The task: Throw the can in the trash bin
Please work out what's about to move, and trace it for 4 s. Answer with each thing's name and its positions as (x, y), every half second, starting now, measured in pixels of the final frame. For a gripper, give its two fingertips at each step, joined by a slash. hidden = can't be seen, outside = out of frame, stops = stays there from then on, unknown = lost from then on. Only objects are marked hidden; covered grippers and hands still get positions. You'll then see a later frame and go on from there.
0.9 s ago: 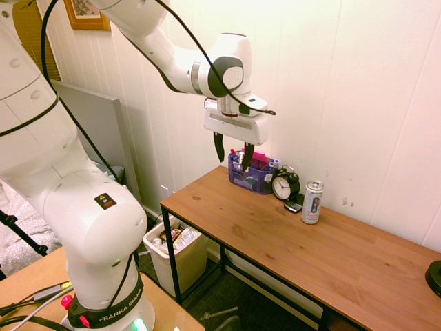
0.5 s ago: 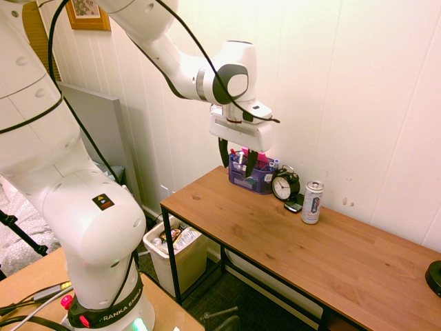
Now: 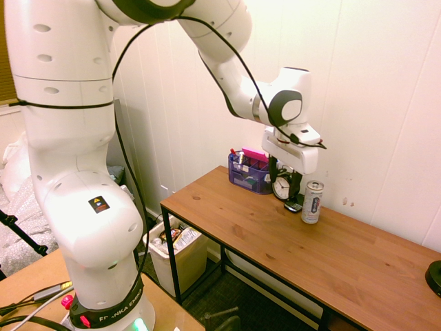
silver drink can: (312, 203) (312, 203) (312, 203) (313, 202) (313, 202) (302, 197) (245, 154) (200, 129) (180, 136)
gripper: (290, 193)/(274, 181) (311, 193)/(297, 180) (323, 201)/(309, 188) (322, 198)/(308, 185) (319, 195)/(310, 186) (308, 193)/(299, 184) (254, 147)/(244, 142) (193, 109)/(184, 106) (176, 128)/(167, 126)

